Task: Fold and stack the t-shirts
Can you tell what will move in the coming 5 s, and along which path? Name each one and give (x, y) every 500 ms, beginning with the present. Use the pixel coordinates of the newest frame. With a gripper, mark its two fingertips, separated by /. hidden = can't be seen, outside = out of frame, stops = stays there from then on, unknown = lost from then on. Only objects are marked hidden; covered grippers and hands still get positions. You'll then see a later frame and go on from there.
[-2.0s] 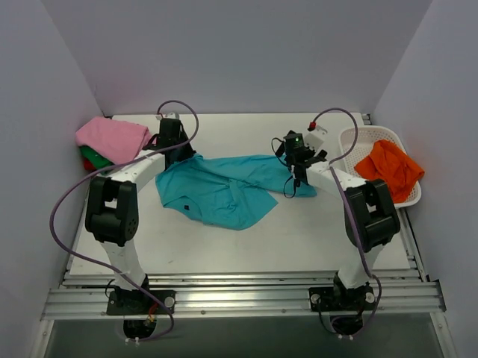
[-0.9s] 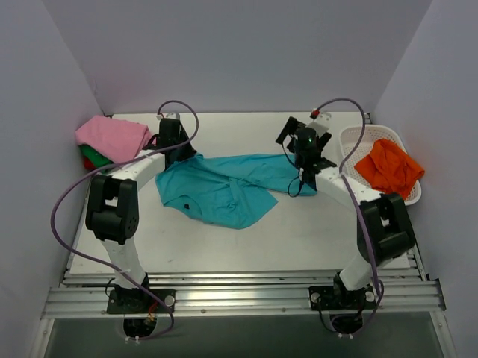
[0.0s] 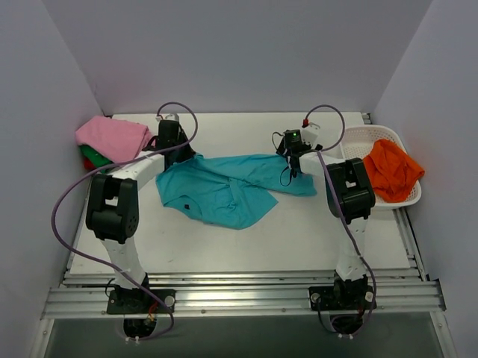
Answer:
robot's left gripper: (195, 153)/(195, 153) (195, 155)/(195, 155) (195, 155)/(195, 155) (195, 154)/(195, 154) (193, 141)/(193, 141) (194, 145)/(194, 145) (196, 151)/(196, 151) (196, 151)/(196, 151) (195, 152)/(195, 152) (192, 143)/(192, 143) (174, 123)/(174, 123)
robot's right gripper: (285, 149)/(304, 159) (285, 147)/(293, 151) (287, 149)/(287, 149) (291, 154)/(291, 154) (285, 125)/(306, 137) (280, 152)/(299, 161) (284, 151)/(296, 157) (288, 152)/(292, 154) (290, 153)/(290, 153) (294, 134)/(294, 134) (302, 125)/(302, 125)

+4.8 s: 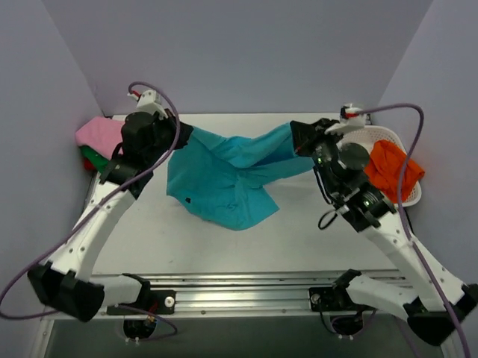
teal t-shirt: (232, 172) (233, 216) (239, 205) (243, 179) (254, 236) (240, 210) (250, 171) (256, 163) stops
robot's left gripper: (190, 126)/(190, 126) (93, 167)/(93, 167) (164, 104)/(164, 104) (132, 141)/(132, 141) (100, 181)/(100, 181) (180, 78)/(180, 78) (192, 123)/(193, 122) (170, 105)/(187, 97) (236, 163)/(256, 158) (246, 212)/(263, 201) (243, 217)/(258, 204)
robot's right gripper: (290, 118)/(290, 118) (369, 129)/(369, 129) (298, 94)/(298, 94) (341, 108)/(341, 108) (429, 147)/(429, 147) (312, 80)/(312, 80) (298, 127)/(298, 127) (298, 105)/(320, 113) (305, 125)/(328, 137) (314, 132)/(336, 147) (313, 140)/(335, 155)

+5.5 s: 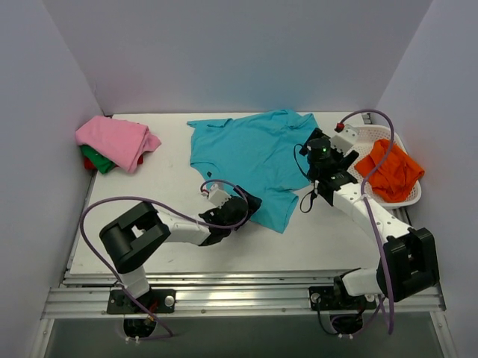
teal t-shirt: (256, 163) (255, 163) (242, 169) (235, 172) (235, 172) (235, 172) (235, 172) (235, 172) (235, 172) (243, 175) (268, 200)
robot's left gripper: (245, 215)/(259, 200) (251, 205)/(251, 205) (197, 197)/(198, 196) (179, 207)/(188, 197) (182, 213)/(191, 202) (193, 227)/(203, 218) (192, 229)/(203, 221) (198, 216)/(204, 211) (203, 213)/(203, 213) (196, 205)/(196, 205) (162, 181)/(162, 181)
robot's right gripper: (312, 143)/(334, 157) (314, 141)/(336, 156) (311, 140)/(332, 155) (298, 161)/(318, 177) (294, 188)/(310, 204) (296, 199)/(312, 215) (289, 197)/(304, 213) (298, 207)/(299, 209) (299, 209)/(299, 209) (309, 195)/(309, 195) (355, 177)/(355, 177)

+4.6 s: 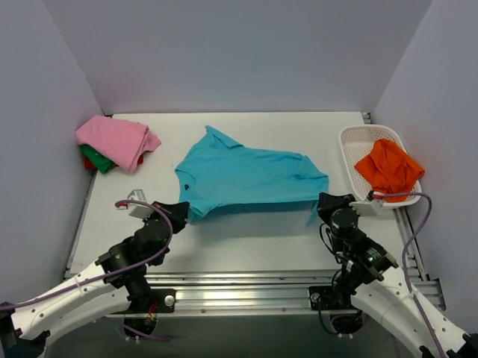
teal t-shirt: (246, 177) (276, 209) (261, 194) (235, 184) (219, 177) (219, 178) (219, 179) (227, 183) stops
robot's left gripper: (187, 203)/(187, 203) (157, 163)/(157, 163) (165, 104)/(165, 104) (183, 132)/(195, 127) (151, 84)/(171, 75) (173, 152)/(193, 142) (171, 154)/(192, 144) (172, 155)/(192, 144) (171, 138)/(191, 127) (161, 139)/(180, 127) (163, 138)/(181, 126)
robot's right gripper: (318, 192)/(318, 192) (378, 168)/(378, 168) (318, 110)/(318, 110) (283, 129)/(299, 143) (296, 99)/(315, 118) (281, 160)/(281, 160) (279, 178)/(279, 178) (311, 193)/(311, 193) (304, 152)/(317, 168) (288, 152)/(302, 166) (293, 149)/(305, 163)

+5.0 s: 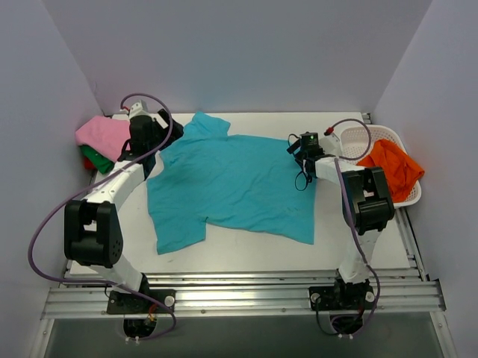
robot's right gripper: (293, 149)/(305, 163) (296, 150)/(308, 164) (295, 147)/(306, 161) (296, 144)/(307, 158) (296, 141)/(308, 155) (294, 147)/(305, 160) (294, 144)/(305, 157) (297, 149)/(299, 151) (298, 152)/(298, 152) (316, 140)/(316, 140) (311, 117)/(318, 132)

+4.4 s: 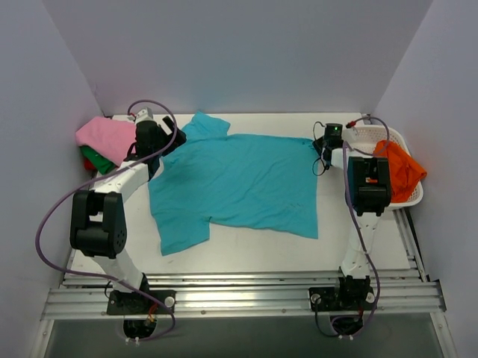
white perforated basket: (382, 167) (380, 172) (379, 177) stops
orange t-shirt: (392, 172) (390, 175) (387, 179) stops
robot's left gripper: (166, 145)/(184, 133) (166, 145)/(184, 133) (162, 140)/(182, 127) (185, 188)/(206, 177) (180, 237)/(201, 228) (173, 248)/(197, 237) (165, 251)/(186, 237) (179, 243)/(184, 240) (184, 231)/(184, 231) (182, 222)/(182, 222) (182, 221)/(182, 221)
robot's right gripper: (316, 142)/(316, 142) (310, 117)/(318, 132) (342, 102)/(352, 120) (272, 173)/(289, 184) (274, 214)/(294, 227) (271, 210)/(291, 223) (269, 213)/(289, 224) (270, 214)/(290, 225) (297, 209)/(312, 226) (293, 211)/(308, 228) (297, 218)/(301, 222)

